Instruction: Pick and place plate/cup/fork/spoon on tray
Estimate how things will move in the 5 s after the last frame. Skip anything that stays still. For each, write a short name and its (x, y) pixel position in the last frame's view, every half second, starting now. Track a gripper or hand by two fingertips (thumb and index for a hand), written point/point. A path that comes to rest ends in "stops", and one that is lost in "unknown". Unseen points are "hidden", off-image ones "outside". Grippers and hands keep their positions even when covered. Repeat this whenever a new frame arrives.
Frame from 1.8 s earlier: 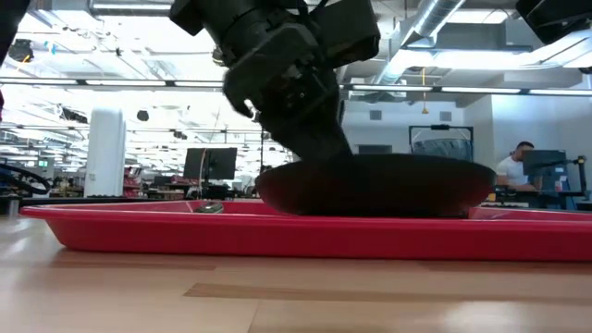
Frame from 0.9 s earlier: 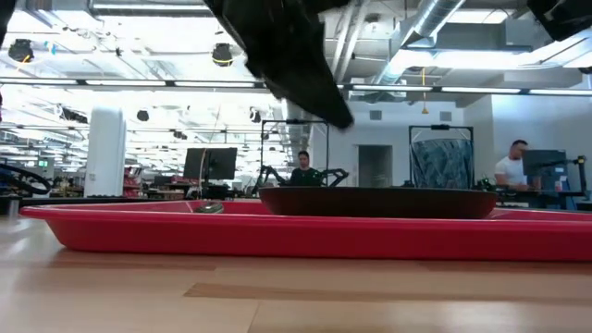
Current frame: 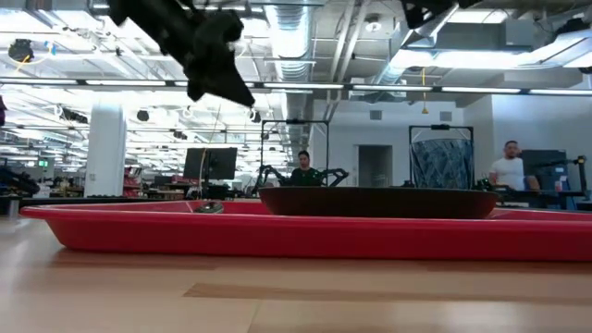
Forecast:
robot's left gripper: (253, 104)/(253, 104) (270, 152)/(271, 152) (282, 180)/(289, 177) (291, 202)/(300, 200) (287, 203)/(294, 202) (304, 191)/(304, 191) (301, 207)/(301, 207) (308, 200)/(308, 200) (298, 204)/(298, 204) (283, 159)/(283, 159) (246, 122)/(246, 122)
robot's right gripper: outside (374, 3)/(374, 3) (381, 3)/(381, 3) (383, 5)/(382, 5) (383, 4)/(383, 4) (385, 1)/(385, 1) outside outside outside (375, 33)/(375, 33) (333, 106)/(333, 106)

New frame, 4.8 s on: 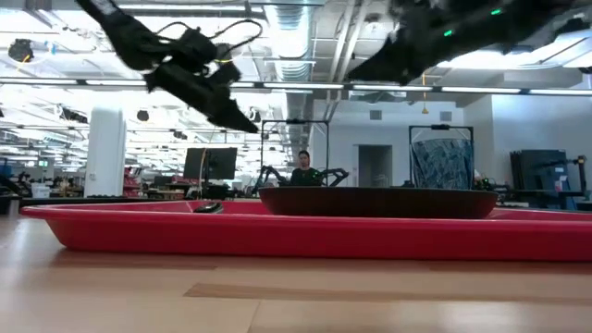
human hand: outside outside outside outside outside (578, 300)/(547, 279) (515, 253)/(444, 236) (494, 241)/(393, 228) (562, 287)/(459, 275) (582, 303)/(474, 288) (584, 173)/(491, 173)
robot's left gripper: (260, 132)/(260, 132) (233, 122)/(233, 122) (229, 127)/(229, 127) (229, 128)/(229, 128) (229, 128)/(229, 128) (229, 129)/(229, 129) (229, 129)/(229, 129) (228, 131)/(228, 131) (229, 131)/(229, 131) (230, 132)/(230, 132) (238, 147)/(238, 147)
robot's right gripper: (350, 75)/(350, 76) (323, 151)/(323, 151) (323, 193)/(323, 193) (322, 208)/(322, 208) (316, 208)/(316, 208) (313, 206)/(313, 206) (309, 204)/(309, 204) (307, 203)/(303, 200) (306, 204)/(305, 204) (315, 208)/(315, 208) (307, 203)/(306, 203)

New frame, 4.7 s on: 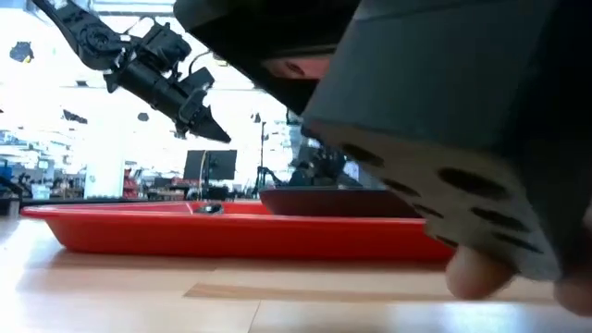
fork with red handle: hidden hidden hidden hidden hidden hidden (228, 175) (227, 170) (225, 161) (220, 182) (222, 203)
human hand: (578, 303)/(466, 287) (587, 107)/(504, 117) outside outside outside outside outside outside outside outside outside
robot's left gripper: (230, 139)/(230, 139) (248, 154)/(248, 154) (269, 179)/(273, 176) (275, 200)/(288, 196) (271, 213)/(284, 212) (258, 215)/(263, 216) (252, 205)/(253, 205) (254, 153)/(256, 152) (242, 141)/(245, 140) (227, 195)/(230, 194) (229, 210)/(232, 210)
robot's right gripper: (311, 207)/(310, 207) (309, 187)/(309, 187) (335, 146)/(335, 146) (358, 111)/(358, 111) (362, 104)/(362, 104) (365, 109)/(365, 109) (367, 113)/(367, 113) (367, 110)/(367, 110) (368, 100)/(369, 100) stops

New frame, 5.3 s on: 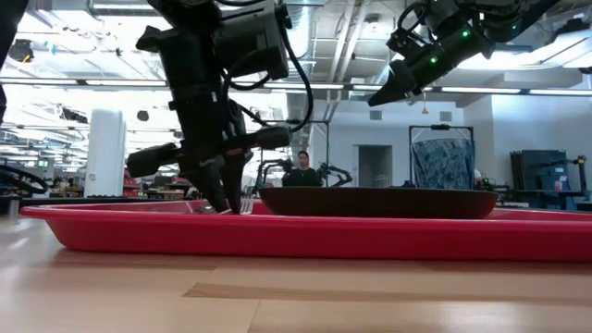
robot's left gripper: (231, 215)/(234, 215) (225, 217)/(230, 216) (220, 219)/(234, 217) (218, 191)/(232, 190) (273, 119)/(273, 118) (264, 100)/(264, 100) (223, 81)/(223, 81) (187, 75)/(187, 75) (174, 74)/(174, 74) (170, 79)/(170, 79) (162, 80)/(162, 80)
robot's right gripper: (370, 102)/(370, 102) (370, 102)/(370, 102) (370, 103)/(370, 103) (370, 102)/(370, 102) (373, 100)/(373, 100) (387, 65)/(387, 65) (415, 41)/(415, 41) (434, 40)/(434, 40) (465, 50)/(465, 50) (457, 78)/(457, 78) (456, 83)/(456, 84)

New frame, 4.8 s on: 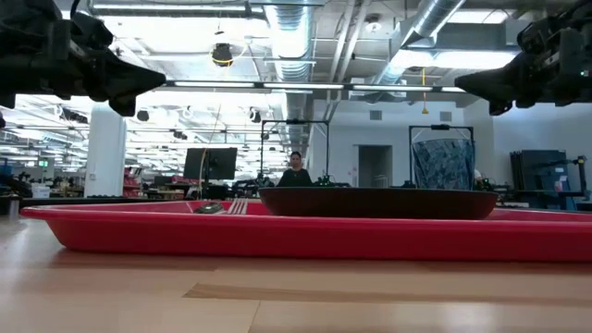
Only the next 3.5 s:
robot's left gripper: (165, 82)/(165, 82) (161, 77)/(161, 77) (166, 98)/(166, 98) (168, 104)/(168, 104) stops
robot's right gripper: (457, 83)/(456, 83) (455, 89)/(455, 89) (456, 98)/(454, 101) stops

